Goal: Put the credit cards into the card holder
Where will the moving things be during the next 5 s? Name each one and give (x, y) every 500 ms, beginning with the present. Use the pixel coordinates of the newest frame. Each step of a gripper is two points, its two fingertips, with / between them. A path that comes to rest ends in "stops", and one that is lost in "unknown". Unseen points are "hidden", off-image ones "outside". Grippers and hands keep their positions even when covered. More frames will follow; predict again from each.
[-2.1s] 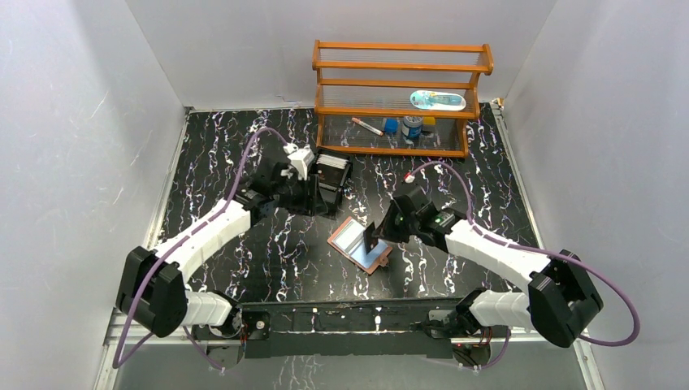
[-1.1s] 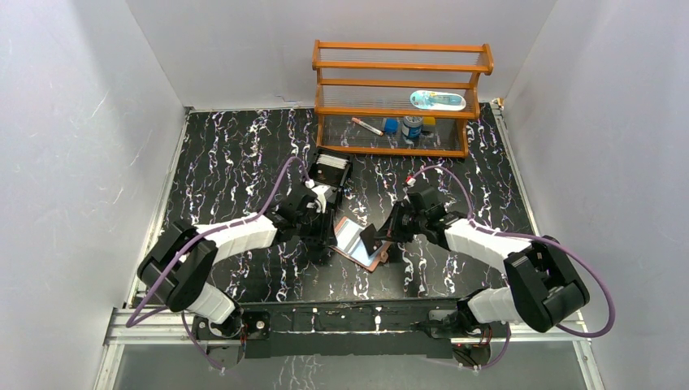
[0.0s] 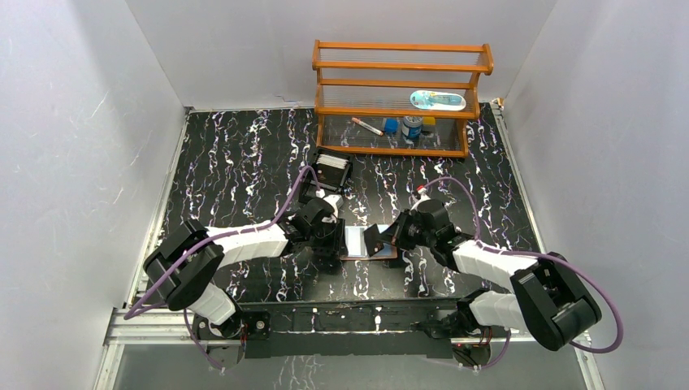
robot's right gripper: (379, 237)/(379, 237) (380, 240)/(380, 240) (380, 237)/(380, 237) (380, 237)/(380, 237) (378, 236)/(385, 239) (381, 235)/(392, 239) (378, 236)/(381, 237) (371, 235)/(383, 237) (373, 231)/(384, 232) (365, 239)/(370, 239) (372, 234)/(386, 234)

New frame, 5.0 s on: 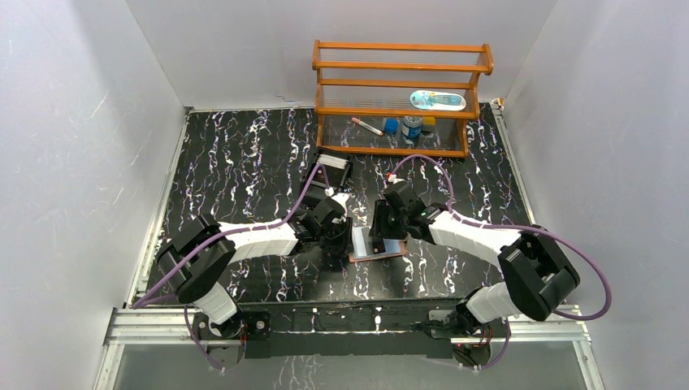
robot's left gripper: (347, 248)/(353, 249) (347, 248)/(353, 249) (347, 248)/(353, 249) (347, 248)/(353, 250) (347, 248)/(353, 249) (347, 248)/(352, 249) (337, 236)/(349, 238) (292, 196)/(307, 195) (281, 189)/(294, 185) (281, 201)/(293, 197) (277, 202)/(290, 199)
robot's right gripper: (370, 234)/(383, 234) (372, 235)/(382, 236) (367, 234)/(378, 235) (373, 233)/(387, 233) (369, 235)/(380, 235) (362, 239)/(370, 239) (361, 231)/(374, 231) (343, 183)/(358, 178) (325, 170)/(336, 159) (327, 173)/(335, 162) (333, 164)/(337, 159)

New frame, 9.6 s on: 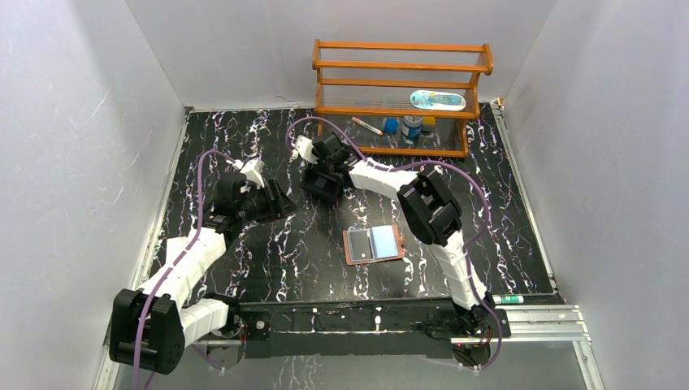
robot's left gripper: (285, 210)/(297, 207) (285, 209)/(297, 207) (286, 208)/(298, 206) (286, 208)/(298, 205) (287, 208)/(299, 205) (287, 208)/(299, 205) (287, 208)/(299, 205) (288, 207)/(299, 204) (292, 204)/(303, 200) (301, 181)/(308, 176) (307, 173)/(310, 169)
robot's right gripper: (335, 165)/(340, 152) (336, 160)/(339, 153) (335, 159)/(336, 156) (334, 161)/(335, 159) (335, 160)/(335, 159) (334, 161)/(334, 161) (334, 158)/(334, 158) (330, 149)/(330, 149) (330, 148)/(330, 148) (347, 158)/(347, 158) (339, 164)/(339, 164)

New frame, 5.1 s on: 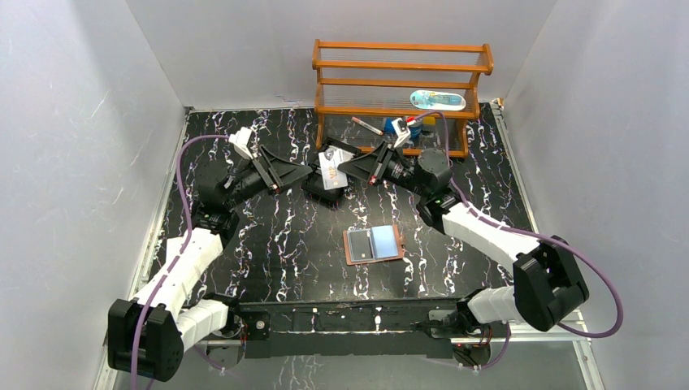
white credit card: (334, 169) (329, 175) (335, 191) (350, 214) (359, 230) (361, 241) stops
robot's left gripper: (306, 174)/(310, 169) (313, 176)/(315, 172) (333, 186)/(333, 186) (349, 214)/(349, 214) (358, 229)/(358, 229) (358, 240)/(358, 240) (359, 244)/(359, 244) (359, 240)/(359, 240) (360, 242)/(360, 242) (361, 240)/(361, 240) (358, 238)/(367, 237)
robot's right gripper: (340, 165)/(340, 165) (333, 170)/(333, 170) (338, 181)/(344, 186) (376, 201)/(392, 203) (389, 234)/(403, 235) (387, 240)/(395, 240) stops

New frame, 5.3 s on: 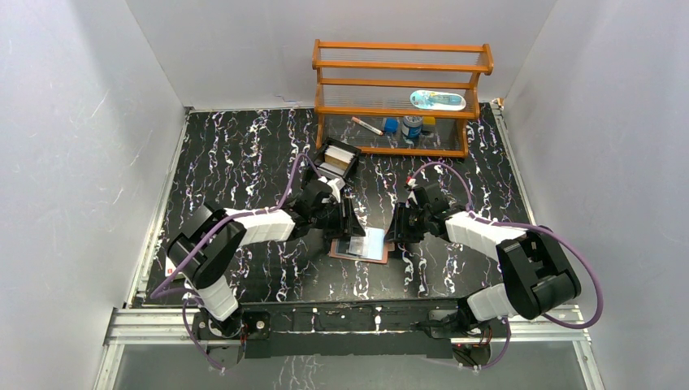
white credit card: (358, 242) (357, 242) (362, 243) (371, 247) (376, 247) (377, 246) (377, 246) (376, 246) stops
robot's left gripper: (354, 235)/(364, 234) (349, 232)/(360, 231) (356, 236)/(367, 235) (366, 240)/(376, 239) (368, 243)/(379, 241) (352, 229)/(364, 227) (334, 241)/(341, 240) stops
robot's right gripper: (385, 238)/(395, 240) (386, 238)/(395, 239) (386, 238)/(394, 239) (385, 238)/(392, 240) (383, 234)/(393, 236) (382, 225)/(395, 229) (374, 232)/(389, 236) (375, 239)/(389, 243) (372, 238)/(382, 241) (362, 234)/(373, 238) (354, 236)/(364, 239)

